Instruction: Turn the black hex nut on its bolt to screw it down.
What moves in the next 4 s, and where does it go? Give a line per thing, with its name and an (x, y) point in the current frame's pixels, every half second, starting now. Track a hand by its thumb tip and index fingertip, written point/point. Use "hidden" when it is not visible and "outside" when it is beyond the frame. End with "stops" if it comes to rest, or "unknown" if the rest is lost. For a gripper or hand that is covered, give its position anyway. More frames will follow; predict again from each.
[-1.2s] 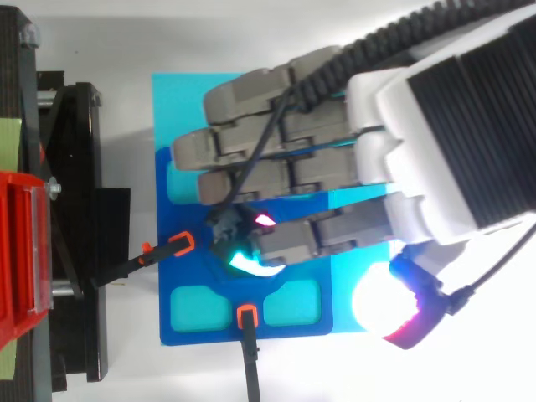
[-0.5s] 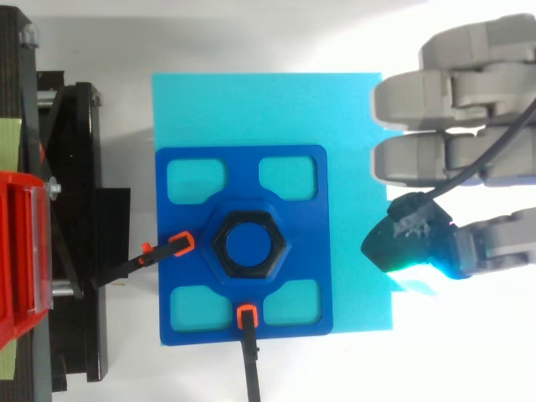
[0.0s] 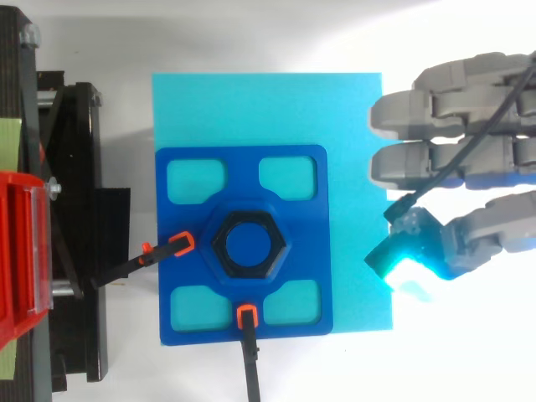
grey five-fingered robot hand: (534, 327)/(406, 278) (534, 306)/(389, 290) (534, 285)/(378, 269) stops

